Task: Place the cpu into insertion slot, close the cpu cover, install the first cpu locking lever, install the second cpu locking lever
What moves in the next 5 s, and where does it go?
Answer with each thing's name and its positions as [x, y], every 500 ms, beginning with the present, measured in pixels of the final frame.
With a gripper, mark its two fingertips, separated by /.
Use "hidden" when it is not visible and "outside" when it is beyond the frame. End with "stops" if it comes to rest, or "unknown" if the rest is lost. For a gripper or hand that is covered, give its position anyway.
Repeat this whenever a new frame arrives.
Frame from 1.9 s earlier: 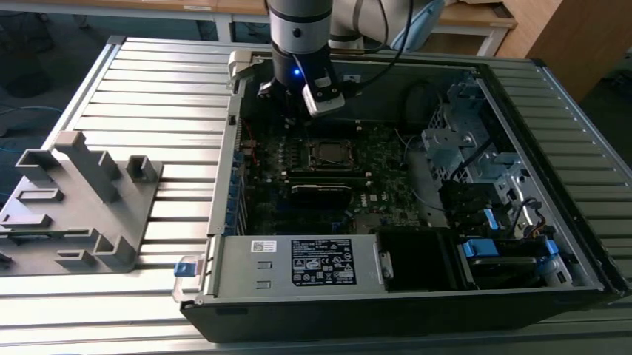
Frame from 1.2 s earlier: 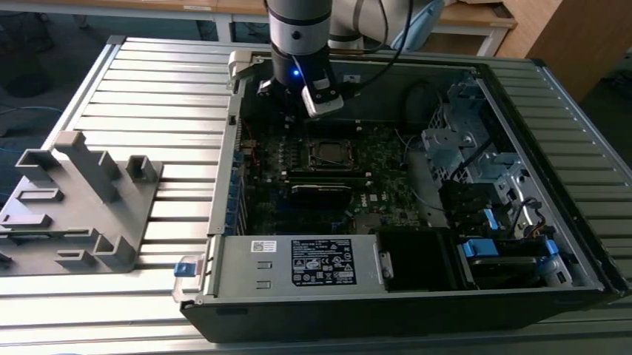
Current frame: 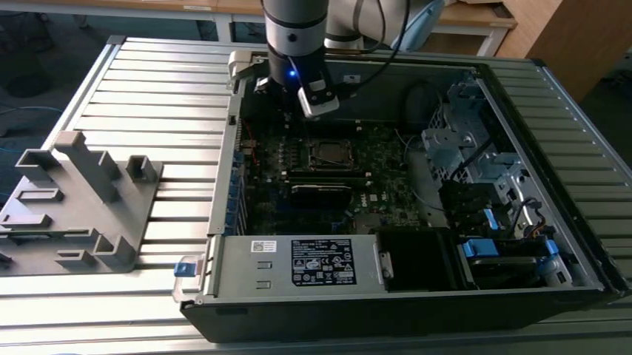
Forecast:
metal cpu locking lever: [306, 125] [305, 125] [305, 125] [305, 125] [305, 125] [308, 125] [311, 124] [317, 126] [324, 130] stops
gripper: [296, 127]/[296, 127] [295, 125]/[295, 125] [295, 122]/[295, 122] [296, 120]/[295, 120] [295, 115]/[295, 115] [297, 115]/[296, 115] [303, 116]/[302, 116] [311, 116]/[311, 116] [316, 116]/[316, 116] [316, 118]/[316, 117] [317, 122]/[316, 122]

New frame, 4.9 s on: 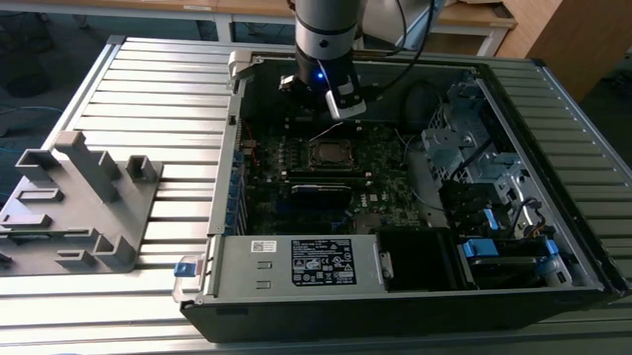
gripper: [317, 121]/[316, 121] [318, 123]/[317, 123] [322, 124]/[321, 124] [323, 124]/[323, 124] [325, 126]/[324, 126] [326, 126]/[326, 126] stops

